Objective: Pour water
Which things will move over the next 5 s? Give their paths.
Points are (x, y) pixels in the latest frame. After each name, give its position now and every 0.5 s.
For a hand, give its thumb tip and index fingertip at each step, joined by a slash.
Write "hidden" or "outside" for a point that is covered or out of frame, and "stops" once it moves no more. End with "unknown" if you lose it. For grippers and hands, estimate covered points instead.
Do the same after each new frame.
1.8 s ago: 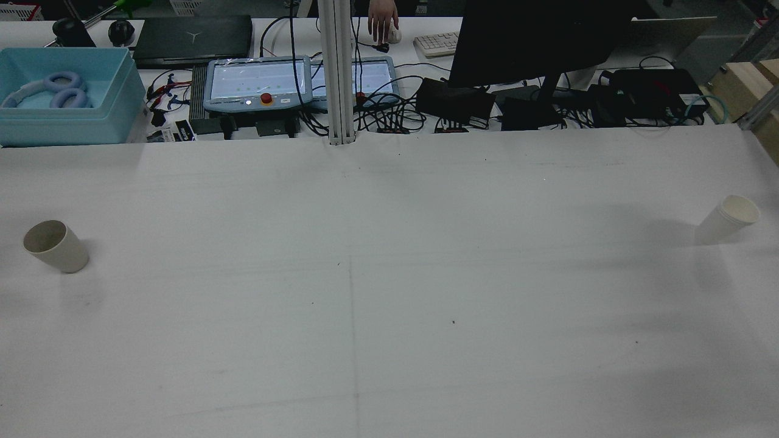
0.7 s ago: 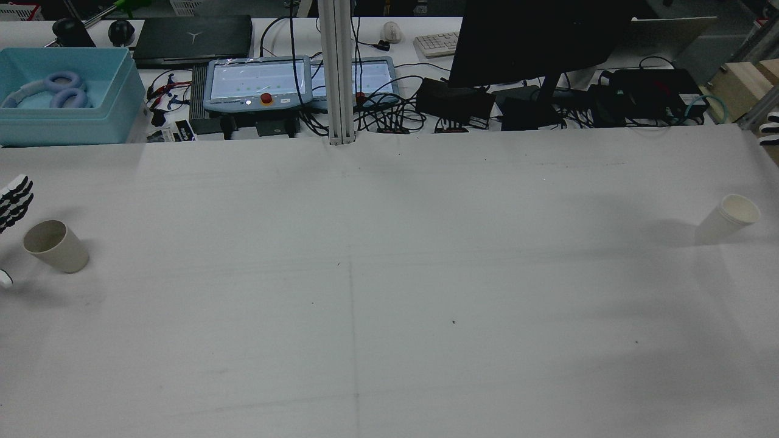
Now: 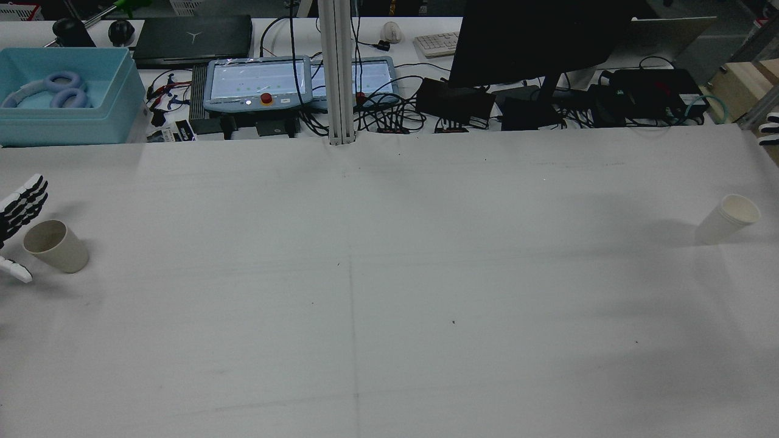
beige cup: (56, 246) (56, 246) (56, 246) (54, 247) (49, 253) (54, 249) (56, 231) (80, 217) (134, 222) (162, 231) (156, 236)
left robot hand: (30, 280)/(41, 175) (44, 287)/(54, 186) (52, 286)/(62, 187) (53, 285)/(68, 199) (48, 288)/(72, 238) (58, 281)/(76, 233) (75, 255)/(84, 218) (107, 238)/(113, 207) (159, 244)/(166, 215) (186, 254)/(192, 226) (181, 258)/(187, 231)

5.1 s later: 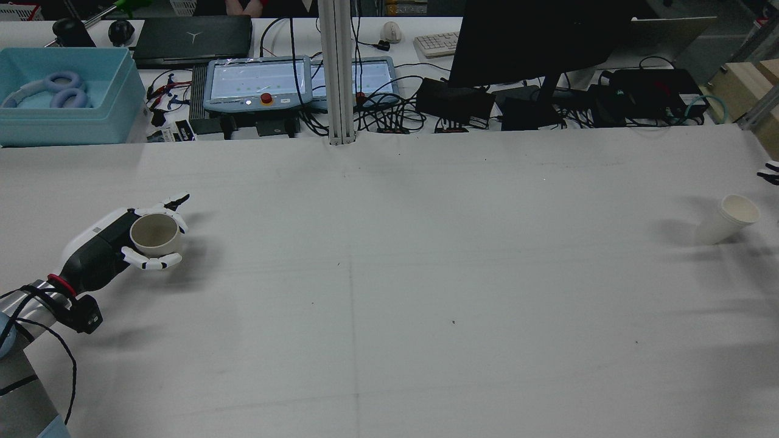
beige cup: (156, 236) (153, 236) (152, 237) (148, 240) (145, 242) (161, 241) (217, 245) (281, 264) (329, 264) (377, 265) (421, 265)
white paper cup: (728, 219) (728, 219) (728, 219) (734, 224) (744, 227) (748, 216) (733, 185) (695, 146) (657, 150) (619, 153) (581, 158)
left robot hand: (180, 258)/(186, 231) (178, 257)/(184, 231) (177, 258)/(182, 232) (171, 260)/(176, 235) (169, 261)/(174, 235) (185, 262)/(190, 236) (238, 267)/(245, 240) (299, 289)/(307, 262) (345, 290)/(353, 261) (391, 292)/(400, 261) (433, 293)/(442, 260)
right robot hand: (778, 220)/(766, 163) (753, 227)/(742, 167) (732, 236)/(720, 177) (721, 244)/(718, 199) (722, 245)/(728, 210) (724, 233)/(733, 197) (706, 202)/(717, 164) (670, 166)/(684, 121) (636, 172)/(646, 125) (603, 178)/(608, 130) (570, 186)/(571, 136)

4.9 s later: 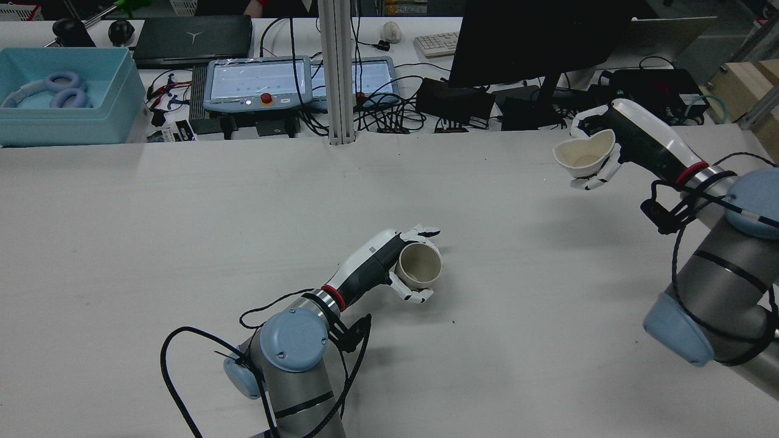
beige cup: (419, 265) (435, 263) (450, 260) (450, 260) (449, 260) (445, 258) (415, 259) (355, 261) (261, 232) (148, 193) (84, 196)
white paper cup: (585, 156) (552, 173) (523, 190) (528, 203) (544, 203) (603, 165) (615, 160) (534, 217) (286, 335) (226, 338) (201, 318)
left robot hand: (431, 293)/(441, 260) (446, 291)/(455, 254) (459, 288)/(467, 248) (459, 288)/(466, 248) (458, 288)/(465, 248) (455, 287)/(462, 246) (427, 287)/(434, 249) (370, 286)/(378, 256) (278, 254)/(285, 229) (170, 211)/(177, 185) (108, 214)/(113, 189)
right robot hand: (573, 184)/(575, 134) (547, 200)/(542, 151) (525, 216)/(513, 168) (534, 229)/(519, 182) (552, 229)/(536, 182) (597, 198)/(595, 140) (648, 159)/(648, 100) (684, 129)/(668, 82) outside outside outside

